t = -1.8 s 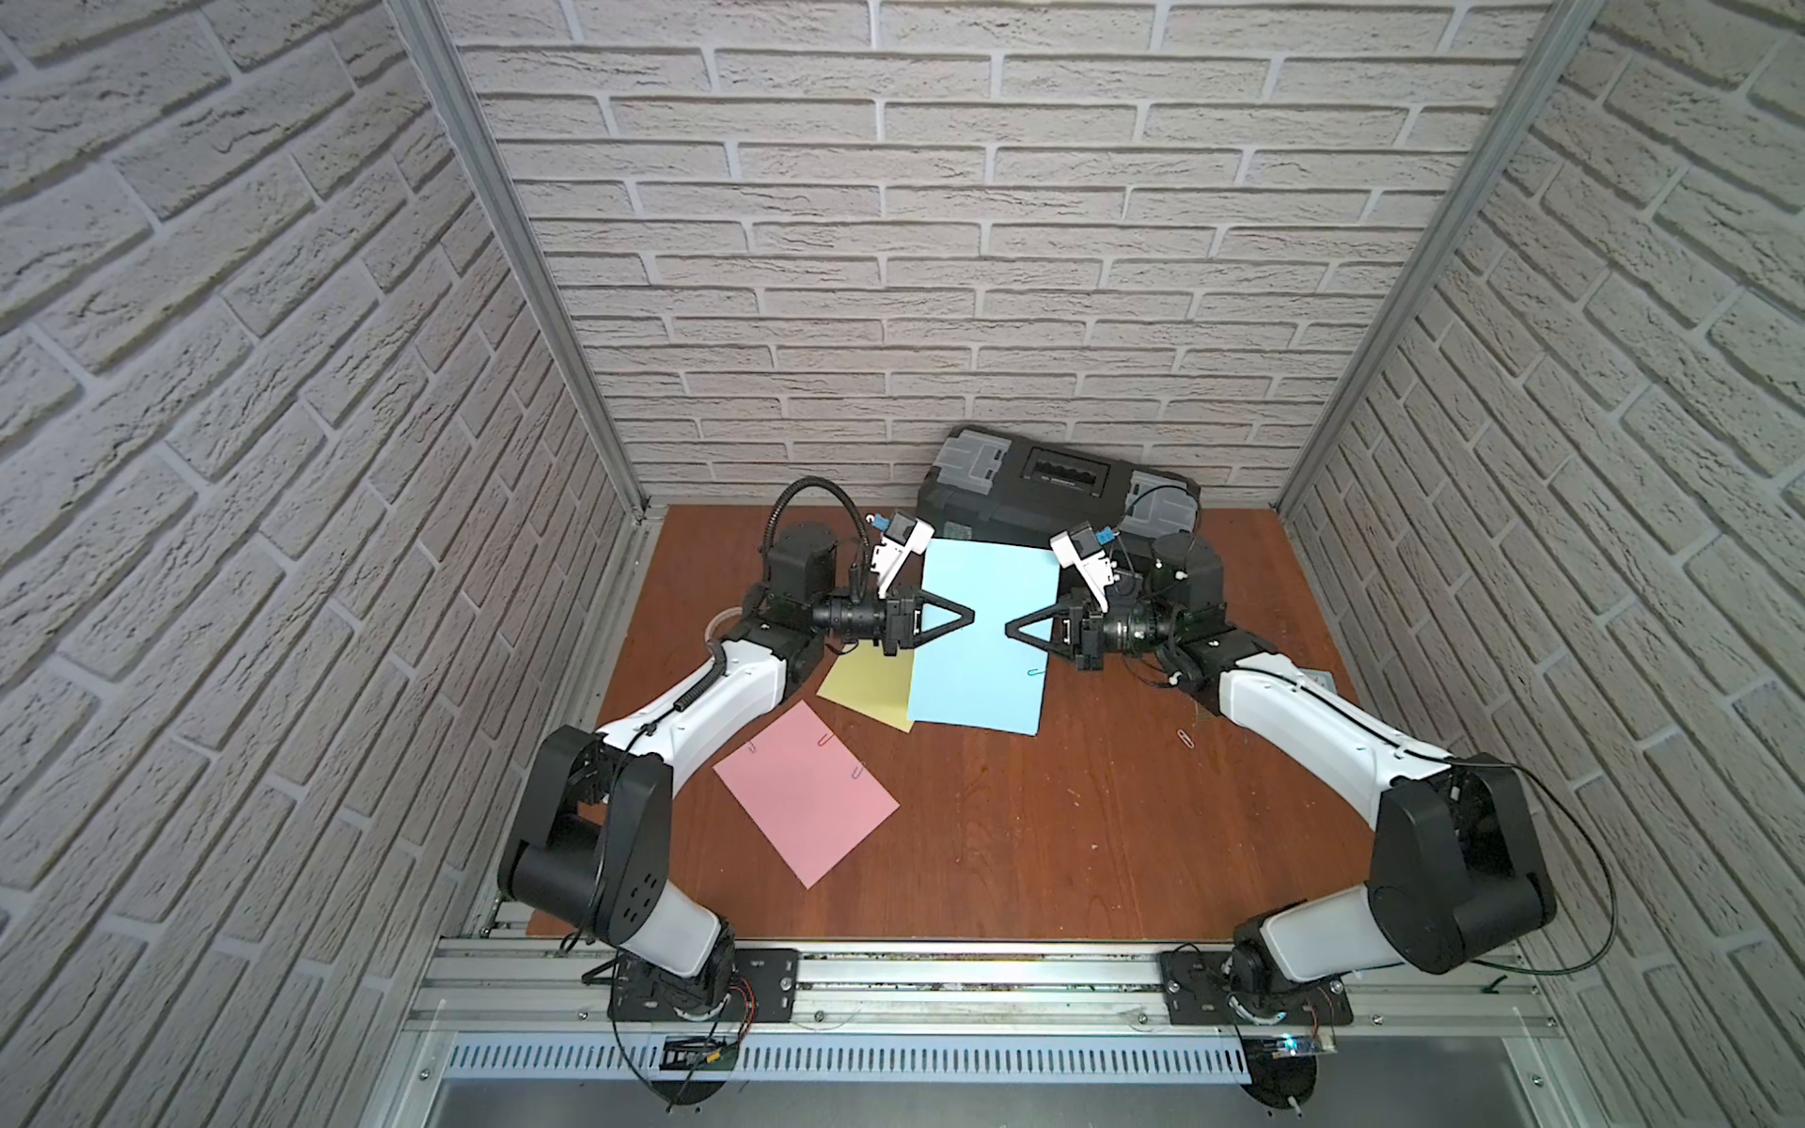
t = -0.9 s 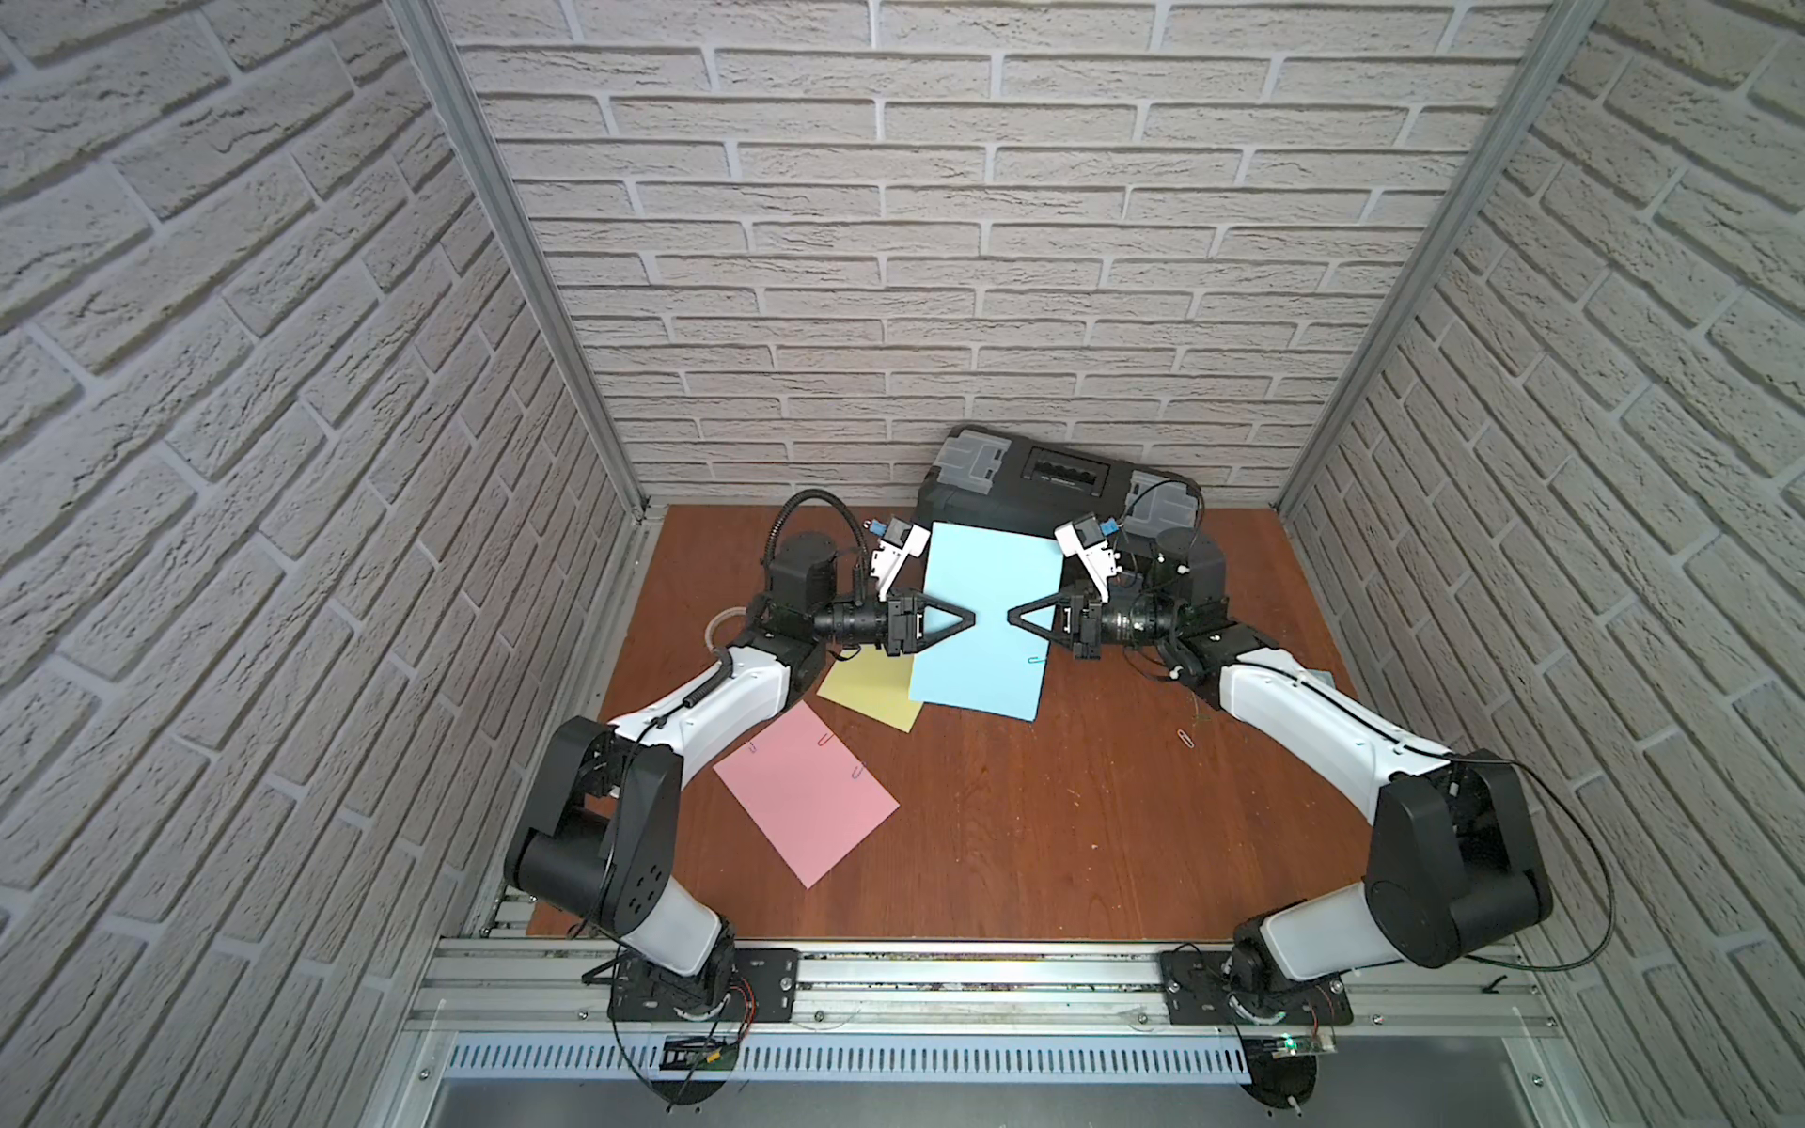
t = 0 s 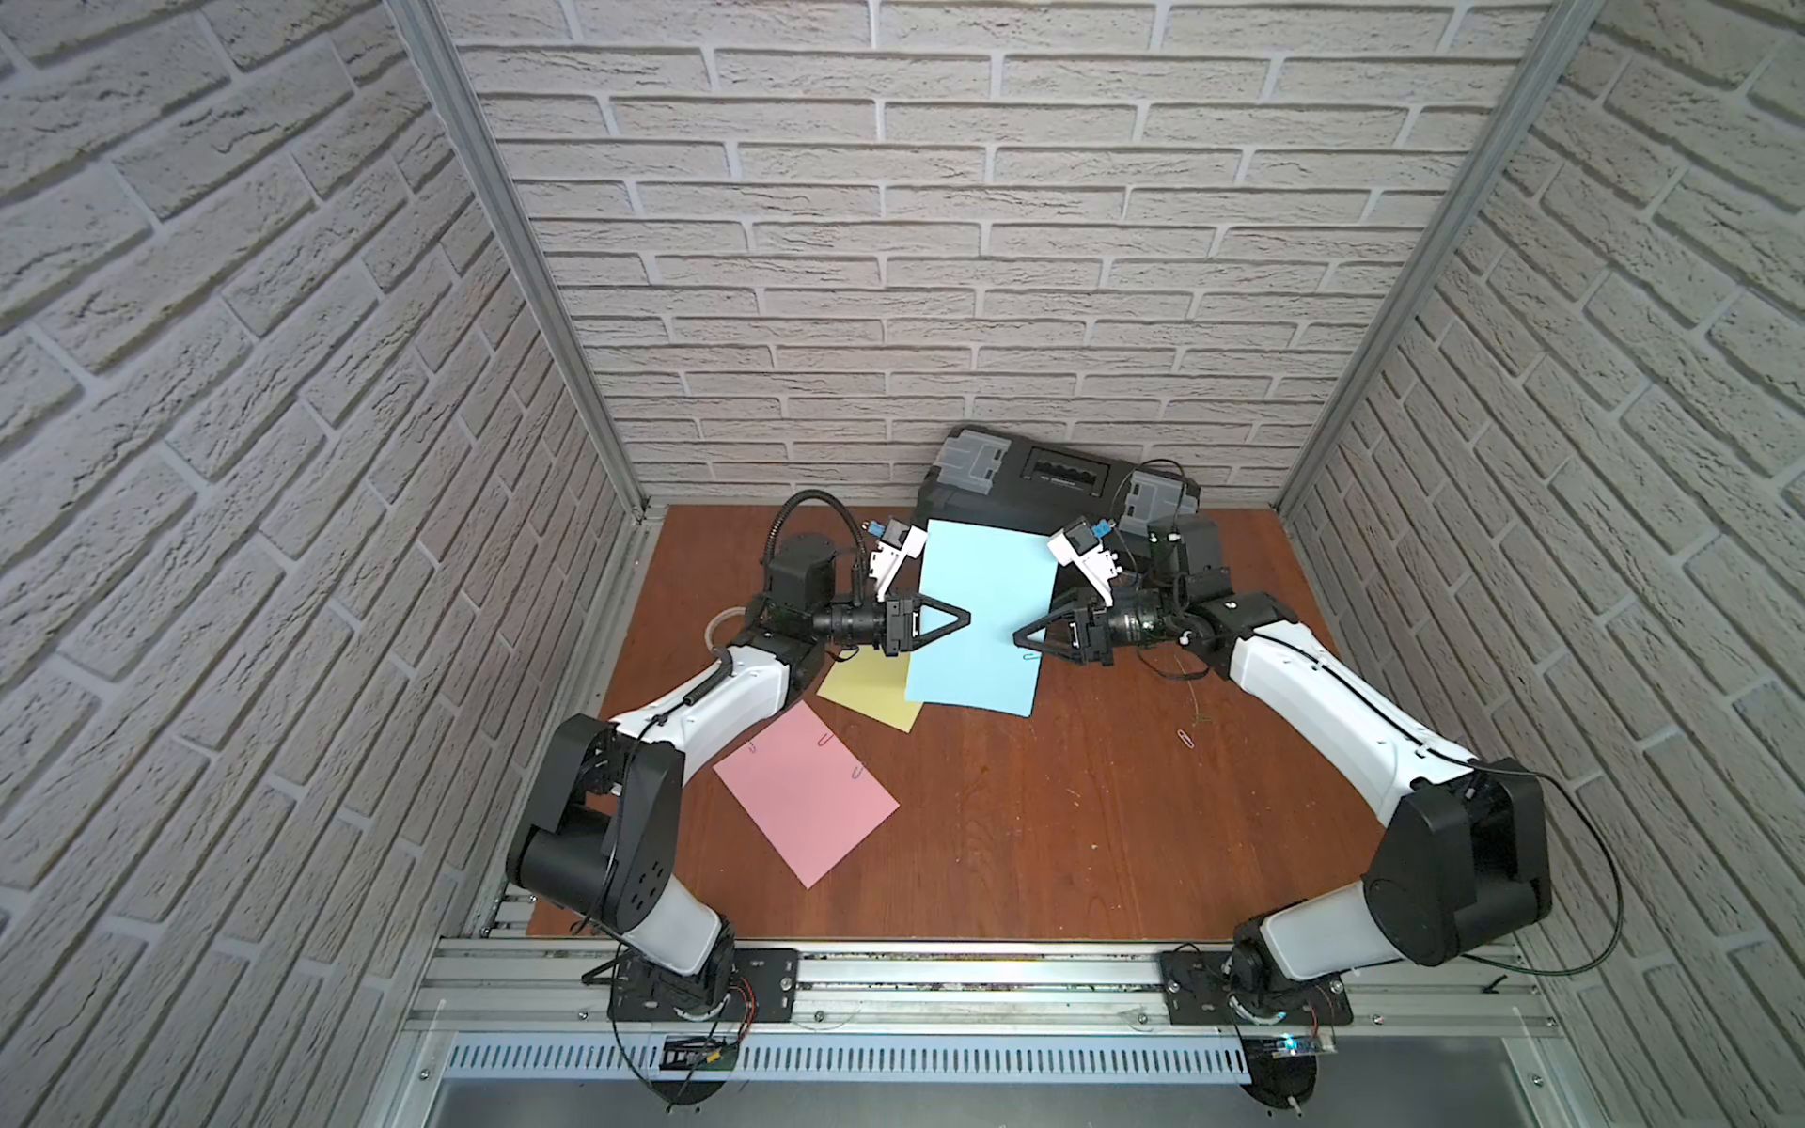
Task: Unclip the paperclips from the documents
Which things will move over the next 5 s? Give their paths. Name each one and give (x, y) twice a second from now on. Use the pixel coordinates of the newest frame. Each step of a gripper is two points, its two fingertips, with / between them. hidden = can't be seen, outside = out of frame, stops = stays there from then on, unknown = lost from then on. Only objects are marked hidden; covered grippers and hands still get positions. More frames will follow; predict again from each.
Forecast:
small paperclip 1: (1027, 657) (1021, 651) (1021, 651) (1021, 651) (1021, 651) (1020, 651) (1019, 651) (1024, 649) (1032, 647) (1078, 667) (1141, 703)
robot's right gripper: (1016, 637)/(1018, 627) (1015, 650)/(1018, 642) (1016, 650)/(1019, 642) (1017, 648)/(1018, 645) (1018, 647)/(1018, 647) (1016, 650)/(1016, 649) (1016, 650)/(1016, 649) (1018, 649)/(1019, 648) (1025, 647)/(1025, 647) (1057, 664)/(1058, 664) (1163, 703)/(1163, 703)

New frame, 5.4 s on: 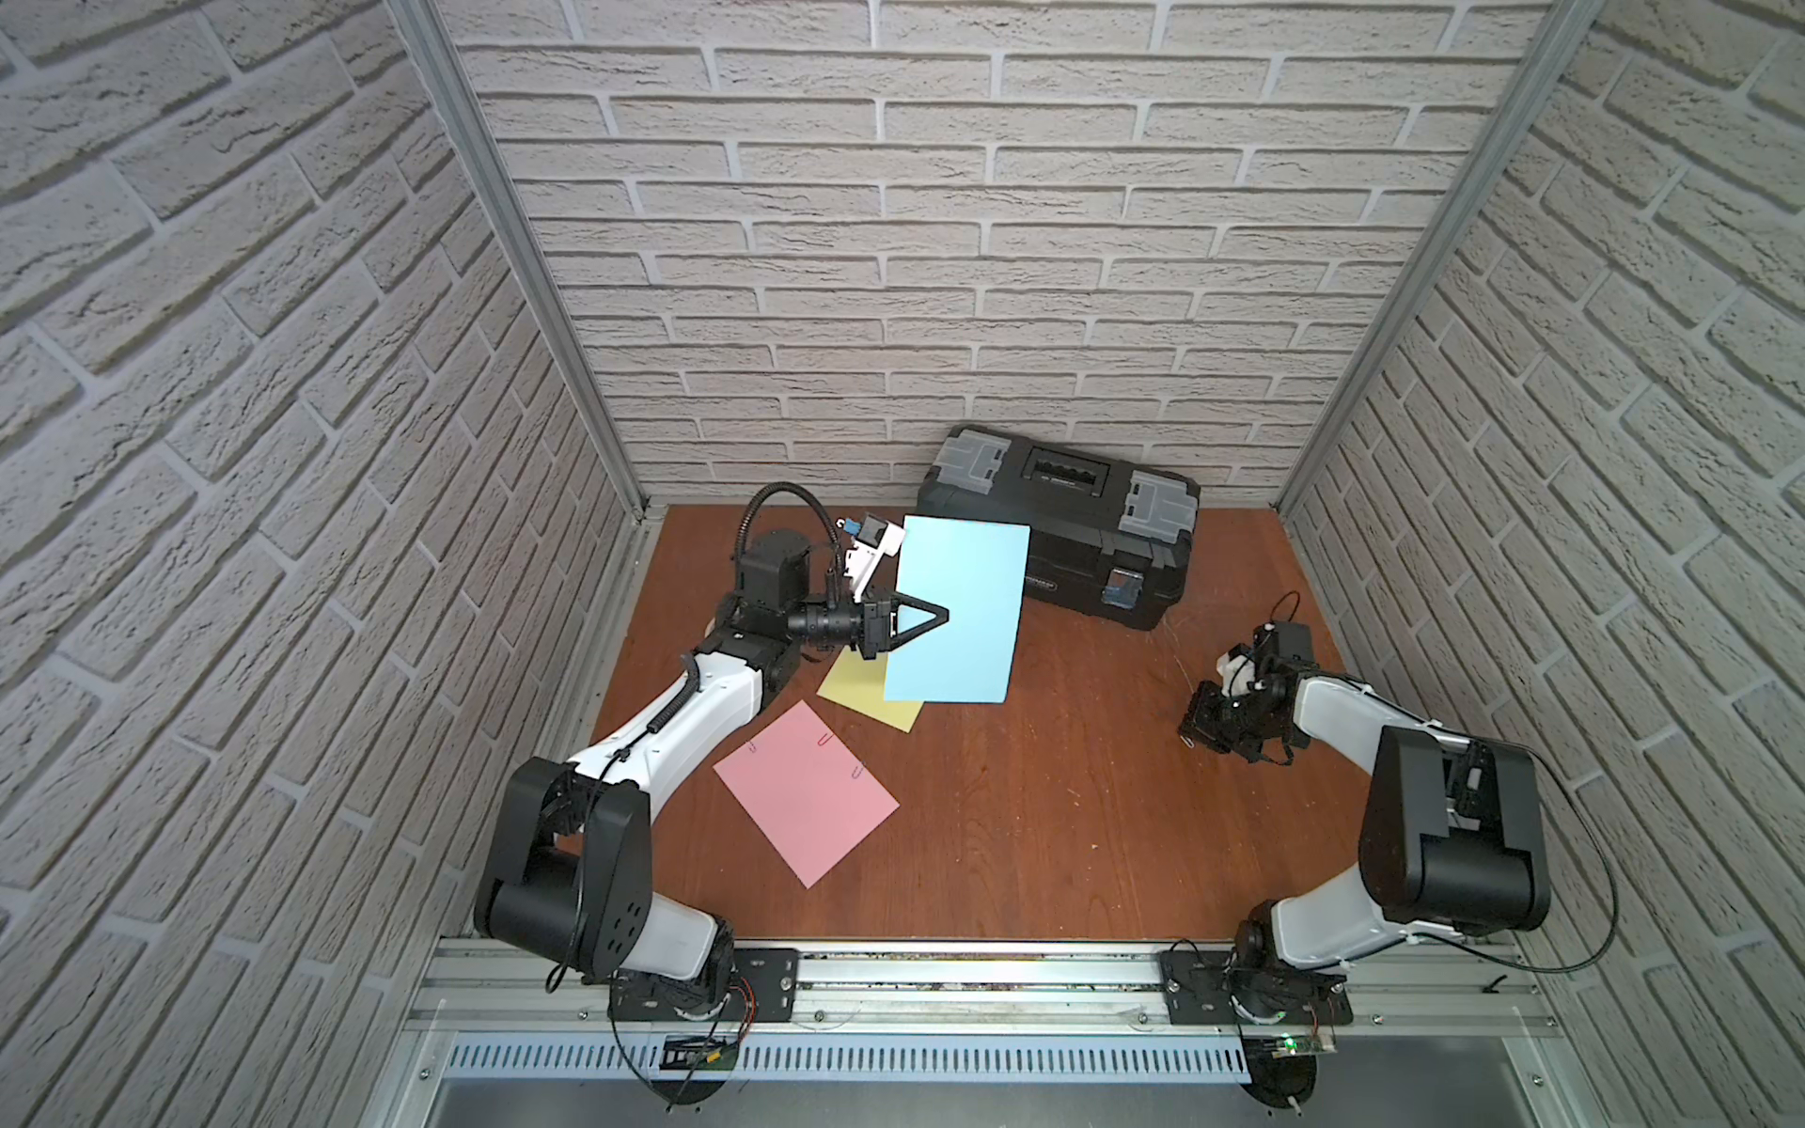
light blue paper sheet: (956, 609) (956, 609) (901, 579) (837, 565) (808, 572) (797, 585) (797, 579) (815, 577) stops
robot's left gripper: (945, 615)/(945, 616) (944, 616)/(944, 616) (898, 588)/(898, 588) (832, 560)/(832, 560) (803, 570)/(804, 570) (777, 588)/(779, 588) (783, 578)/(785, 578) (774, 573)/(806, 568) (758, 589)/(803, 583) (857, 642)/(901, 649) (873, 664)/(914, 672)
robot's right gripper: (1181, 730)/(1181, 730) (1179, 728)/(1192, 736) (1164, 696)/(1187, 708) (1102, 690)/(1133, 700) (1081, 693)/(1112, 702) (1072, 685)/(1103, 692) (1066, 686)/(1097, 693) (1066, 685)/(1097, 691) (1054, 690)/(1086, 696) stops

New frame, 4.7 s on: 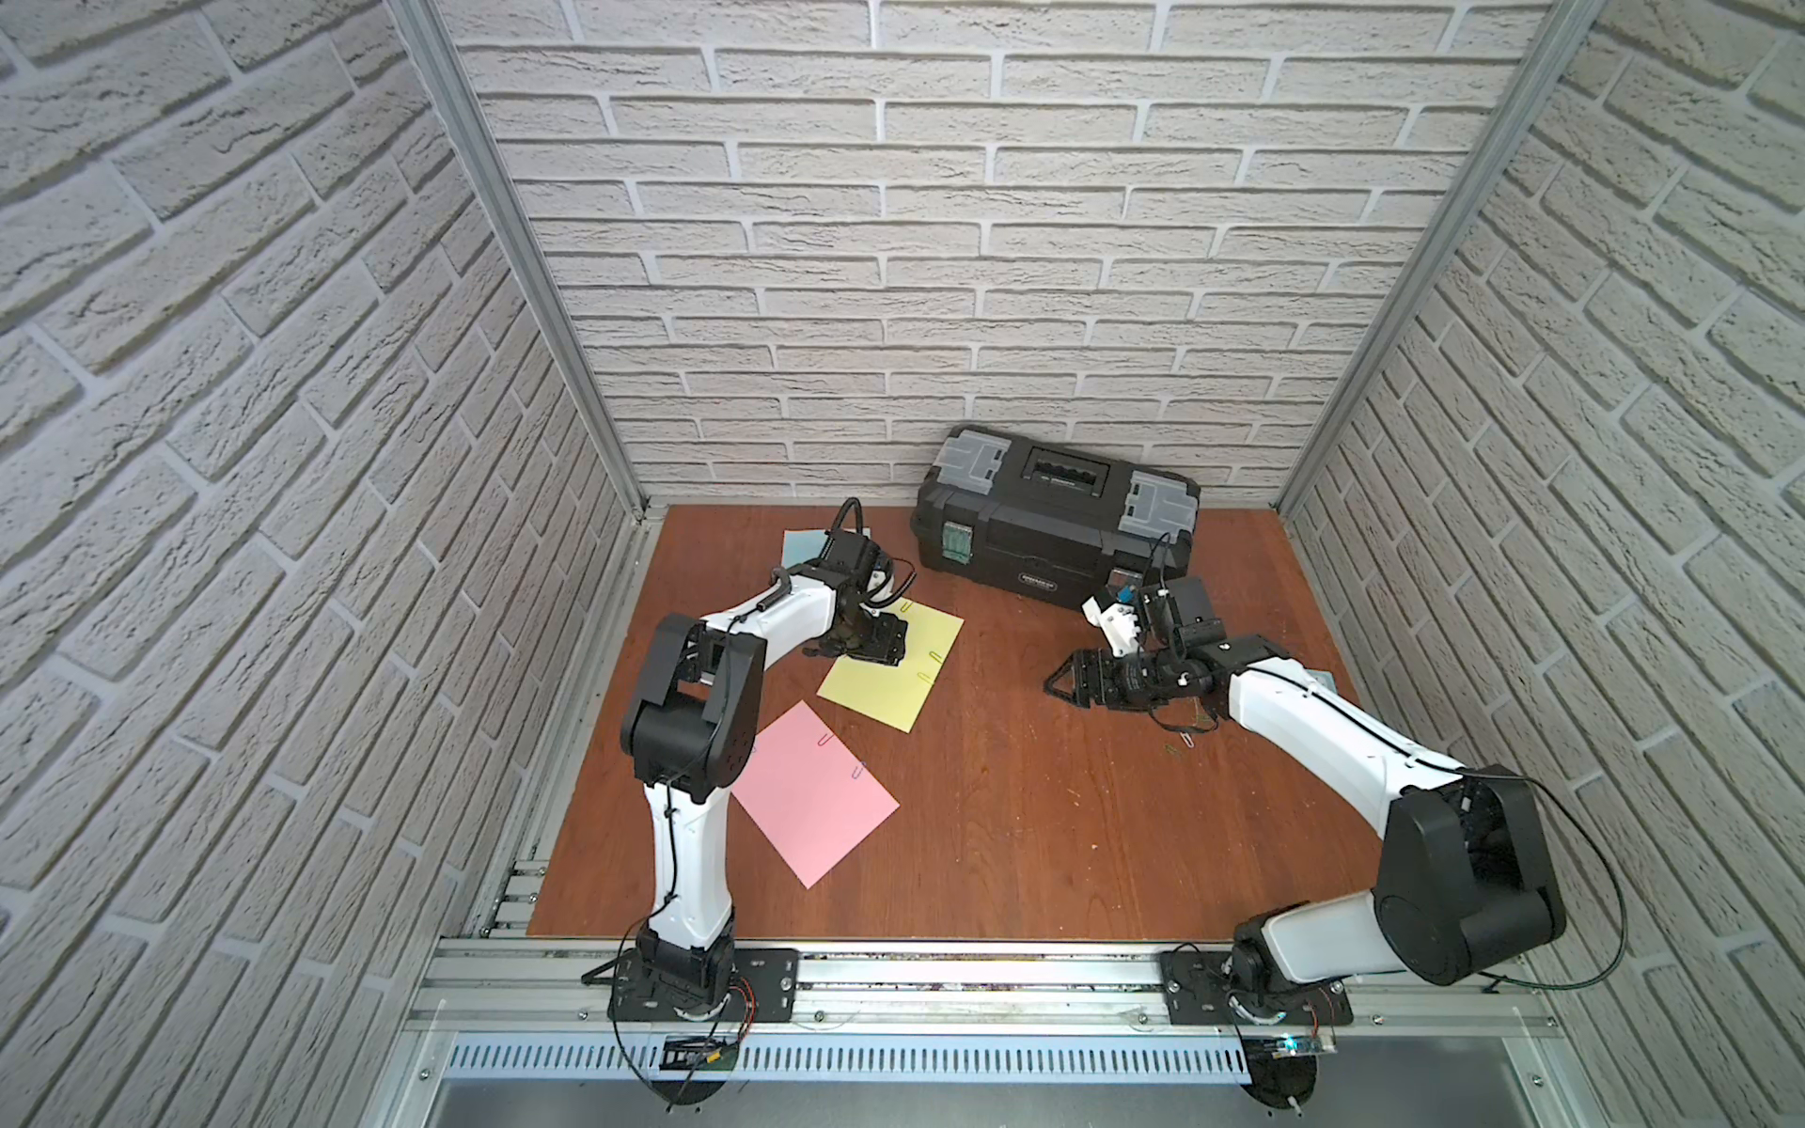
yellow paper sheet: (891, 660) (919, 668) (946, 680) (959, 685) (959, 685) (972, 693) (991, 707) (1006, 710) stops
small paperclip 2: (897, 606) hidden hidden hidden hidden hidden hidden (981, 657) stops
small paperclip 3: (934, 654) (962, 654) (977, 656) (983, 657) (981, 657) (1003, 665) (1025, 679) (1042, 685) (1050, 688) hidden hidden
robot's left gripper: (859, 647)/(902, 654) (891, 674)/(931, 683) (927, 701)/(970, 709) (876, 668)/(918, 661) (881, 656)/(921, 650) (909, 660)/(945, 659) (934, 680)/(968, 681) (949, 682)/(983, 685) stops
robot's right gripper: (1045, 687)/(1081, 691) (1045, 689)/(1081, 693) (1037, 689)/(1072, 693) (992, 694)/(1026, 693) (986, 697)/(1019, 695) (989, 700)/(1021, 698) (1026, 750)/(1061, 748) (1036, 766)/(1072, 765) (1052, 725)/(1088, 726) (1040, 704)/(1072, 707) (1034, 702)/(1066, 704)

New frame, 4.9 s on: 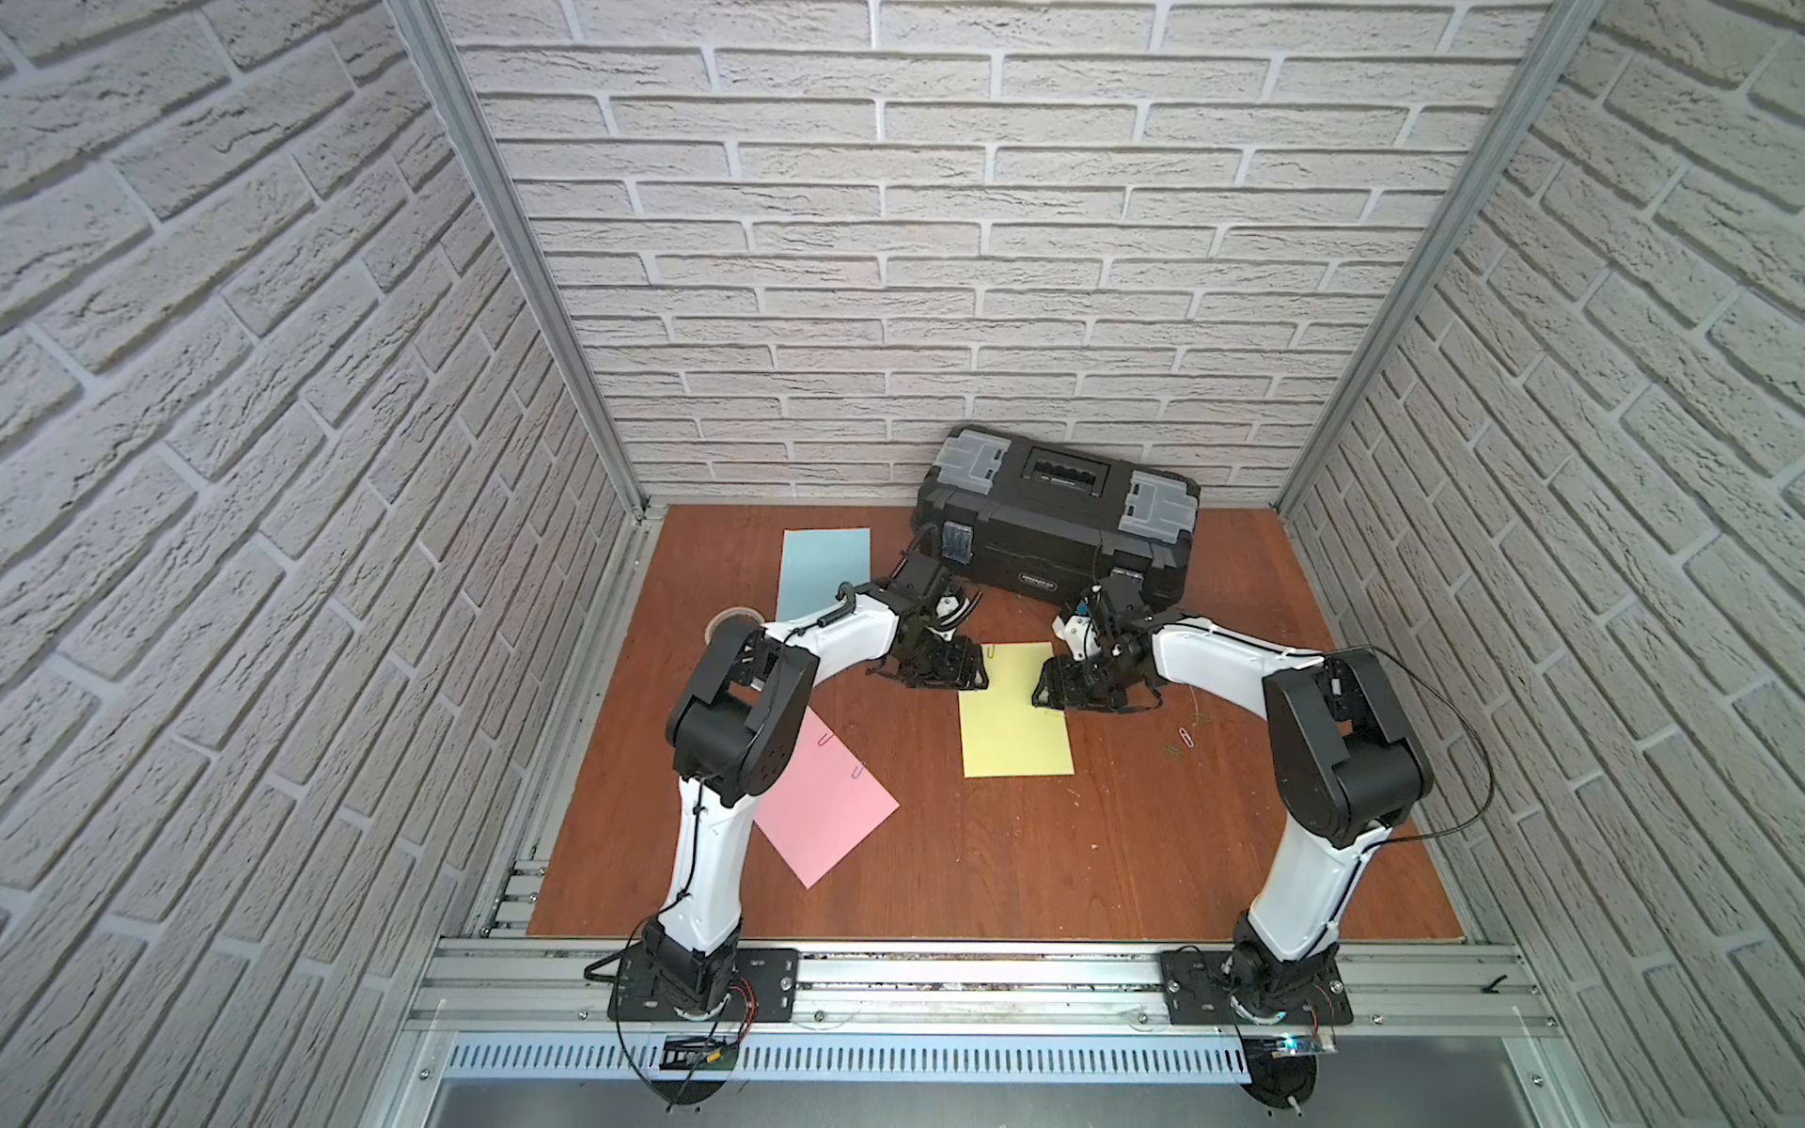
yellow paper sheet: (1012, 708) (1012, 708) (1010, 702) (1001, 702) (1004, 702) (1006, 700) (1001, 670) (999, 667) (1010, 657) (986, 671) (979, 678)
small paperclip 2: (990, 654) (990, 654) (990, 649) (990, 646) (990, 643) (990, 640) (993, 599) (1006, 591) (1024, 584) (998, 598) (990, 603)
robot's left gripper: (952, 686)/(988, 688) (961, 690)/(997, 692) (965, 692)/(1000, 693) (965, 692)/(1000, 693) (967, 692)/(1001, 693) (932, 689)/(966, 684) (936, 650)/(963, 641) (948, 630)/(970, 623) (942, 630)/(964, 621) (971, 631)/(988, 624) (975, 626)/(987, 620)
robot's right gripper: (1034, 702)/(1066, 704) (1029, 701)/(1060, 704) (1017, 700)/(1049, 703) (1001, 702)/(1031, 705) (1001, 706)/(1017, 708) (1007, 703)/(1016, 704) (1004, 676)/(1010, 677) (1002, 675)/(1008, 676) (1014, 664)/(1019, 666) (992, 681)/(996, 682) (983, 688)/(987, 690)

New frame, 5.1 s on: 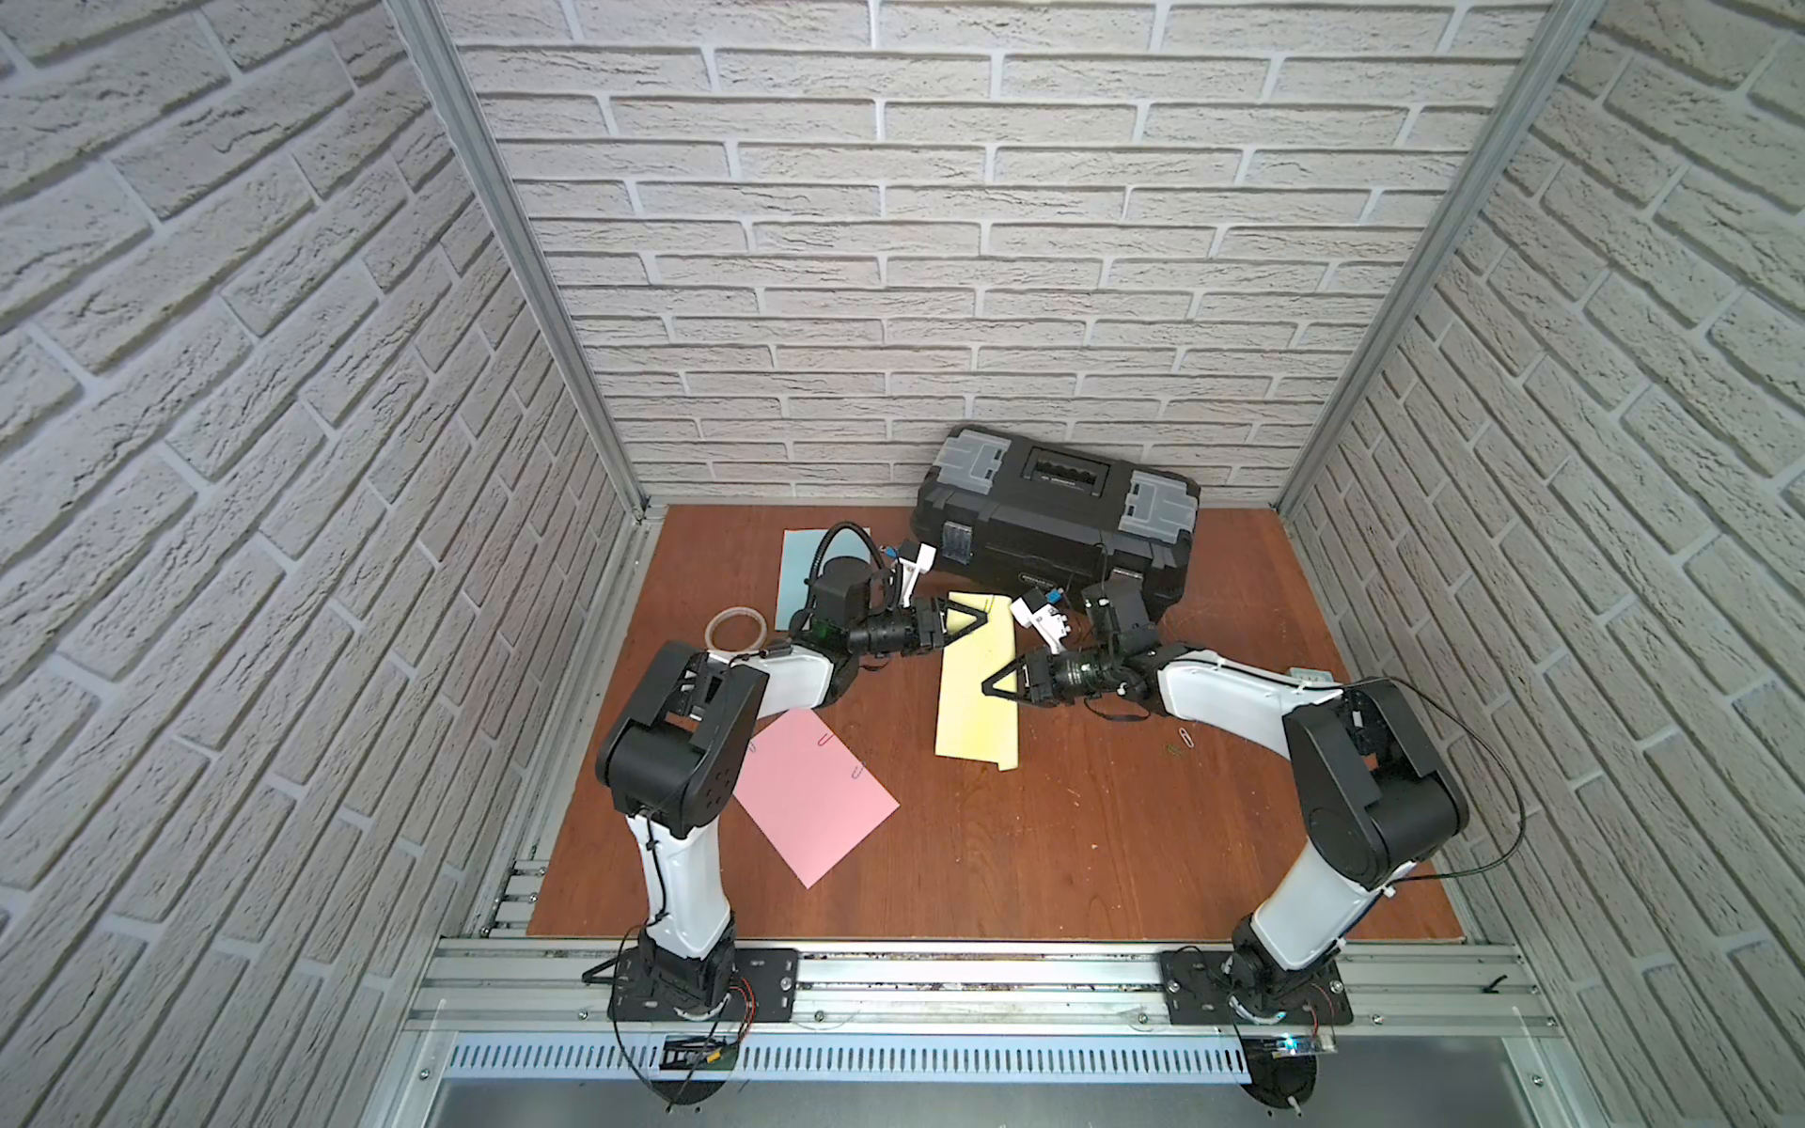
yellow paper sheet: (979, 680) (978, 680) (975, 686) (973, 702) (990, 716) (965, 745) stops
small paperclip 2: (990, 603) (989, 604) (992, 615) (1013, 650) (1027, 657) (1001, 677) stops
small paperclip 3: hidden hidden hidden (1016, 710) (1032, 719) (1006, 745) stops
robot's left gripper: (976, 625)/(986, 620) (981, 624)/(981, 623) (985, 624)/(985, 624) (1005, 661)/(1005, 661) (1014, 666)/(1015, 666) (987, 685)/(988, 685) (985, 700)/(985, 700) stops
robot's right gripper: (983, 689)/(986, 690) (983, 691)/(987, 692) (1001, 691)/(1023, 691) (1039, 669)/(1065, 663) (1055, 654)/(1081, 645) (1044, 661)/(1067, 651) (1012, 671)/(1023, 652) (1006, 691)/(1010, 674) (1002, 692)/(1004, 678) stops

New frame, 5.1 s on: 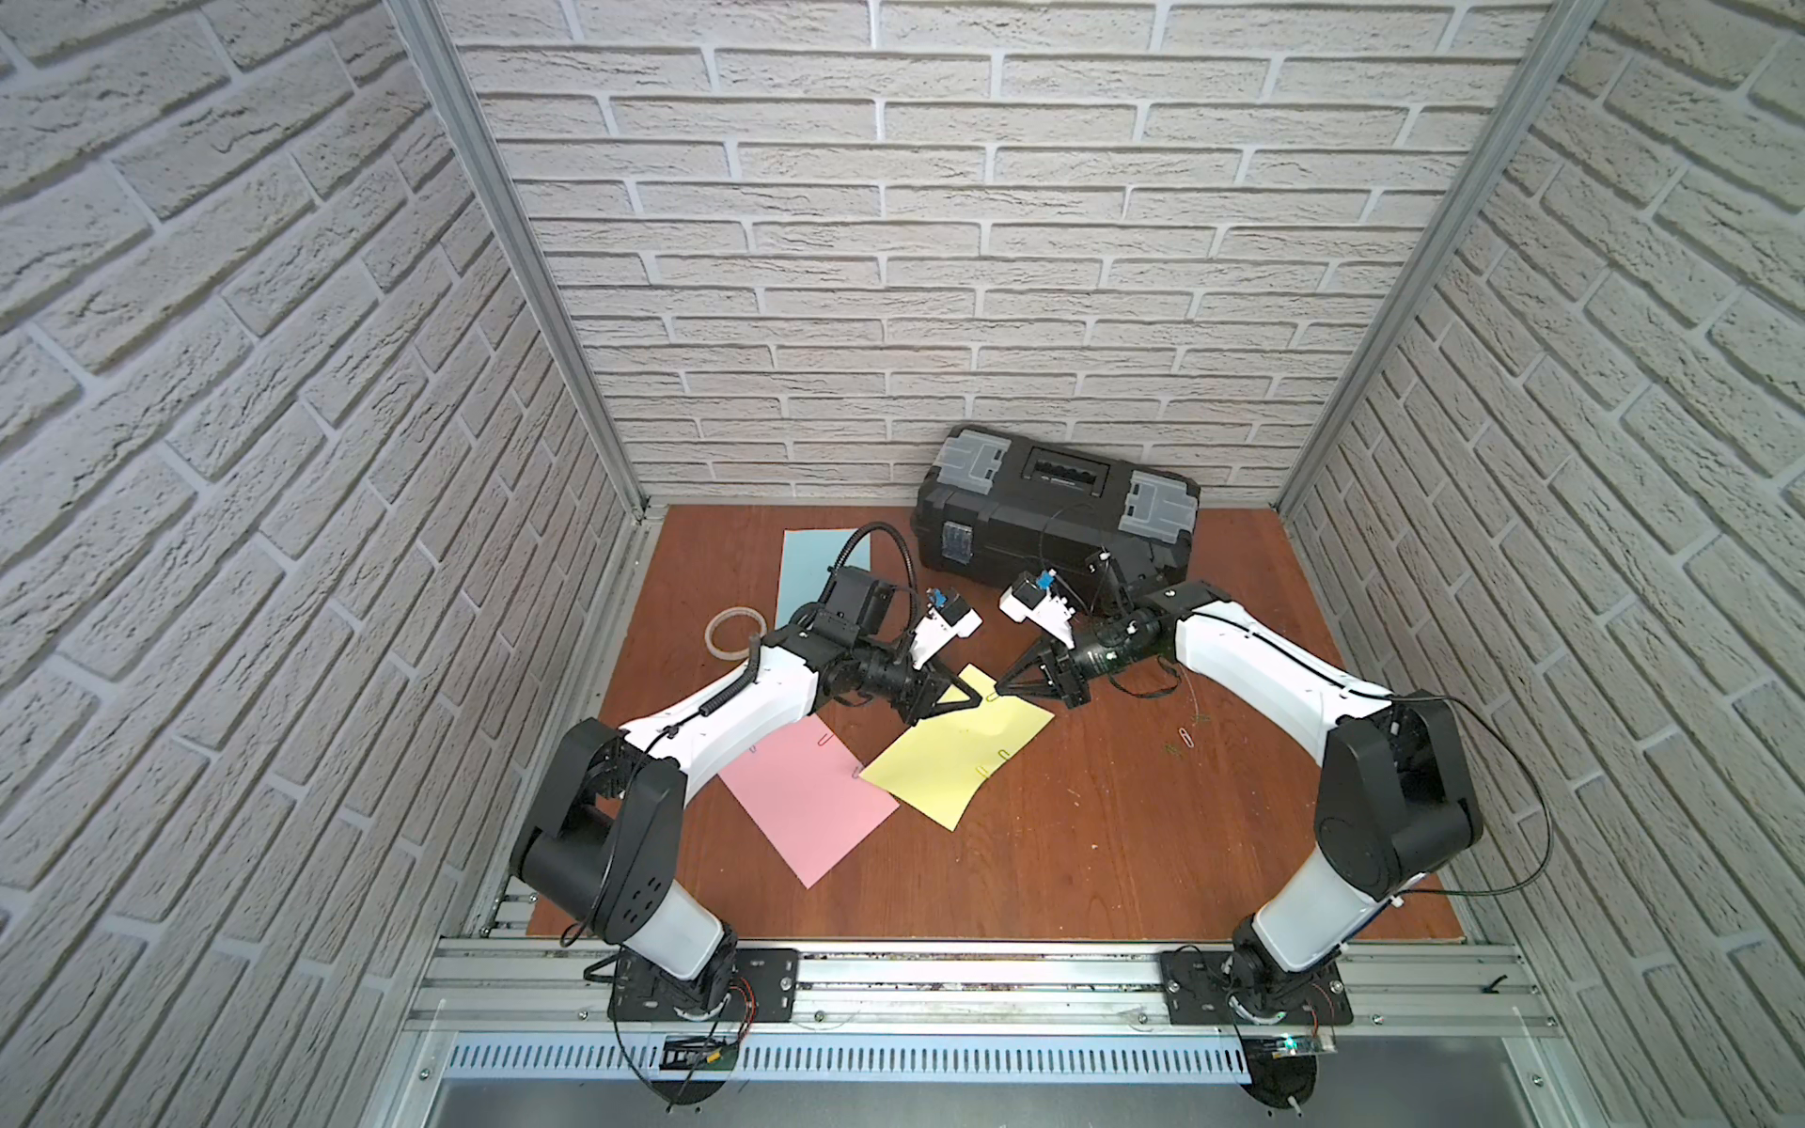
yellow paper sheet: (956, 747) (957, 747) (958, 748) (955, 752) (952, 755) (951, 753) (951, 752) (951, 750) (951, 730) (952, 697) (953, 668)
small paperclip 2: (998, 688) (998, 688) (999, 687) (1003, 682) (1019, 673) (1076, 683) (1144, 709) (1165, 718) stops
small paperclip 3: (1004, 753) (1004, 753) (1004, 754) (1002, 758) (997, 760) (996, 757) (995, 755) (993, 752) (994, 731) (996, 699) (998, 671)
robot's left gripper: (977, 700)/(978, 701) (977, 700)/(978, 701) (978, 700)/(978, 700) (977, 703)/(977, 703) (975, 704)/(976, 704) (974, 703)/(975, 703) (974, 701)/(974, 702) (972, 699)/(973, 699) (974, 694)/(974, 695) (966, 667)/(967, 667) (963, 630)/(963, 630)
robot's right gripper: (999, 689)/(999, 689) (999, 686)/(999, 685) (1000, 685)/(1000, 685) (1007, 678)/(1007, 677) (1014, 673)/(1014, 673) (1076, 672)/(1076, 672) (1155, 708)/(1155, 708) (1167, 716)/(1174, 720) (1169, 715)/(1184, 724) (1082, 686)/(1107, 687) (1042, 681)/(1056, 664)

